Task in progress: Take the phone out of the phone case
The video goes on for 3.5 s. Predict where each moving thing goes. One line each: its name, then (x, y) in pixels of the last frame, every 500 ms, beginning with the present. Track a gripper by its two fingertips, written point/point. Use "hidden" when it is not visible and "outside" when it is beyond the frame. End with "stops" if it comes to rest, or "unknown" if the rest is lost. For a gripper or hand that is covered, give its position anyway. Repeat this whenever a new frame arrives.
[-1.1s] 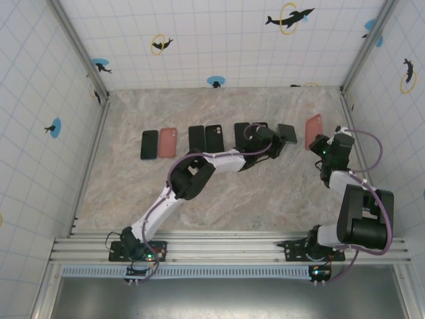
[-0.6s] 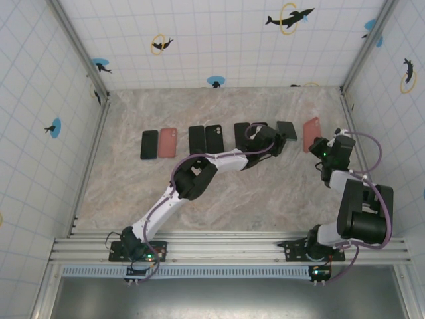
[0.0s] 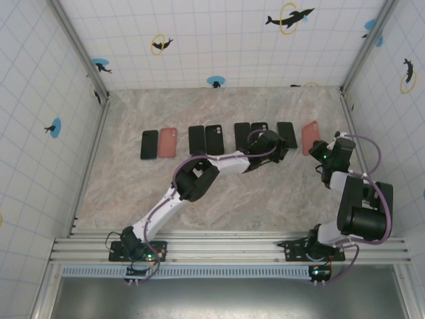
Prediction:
robot's left gripper: (288, 149)/(290, 140) (289, 152)/(292, 140) (287, 154)/(290, 142) (280, 144)/(286, 131) (270, 140)/(278, 126) (234, 128)/(249, 116) (177, 134)/(198, 135) (137, 167)/(158, 164)
robot's right gripper: (315, 141)/(315, 142) (313, 145)/(313, 146) (311, 141)/(311, 141) (308, 136)/(310, 138) (306, 139)/(312, 143) (304, 132)/(316, 136) (285, 136)/(306, 134) (290, 167)/(313, 168)

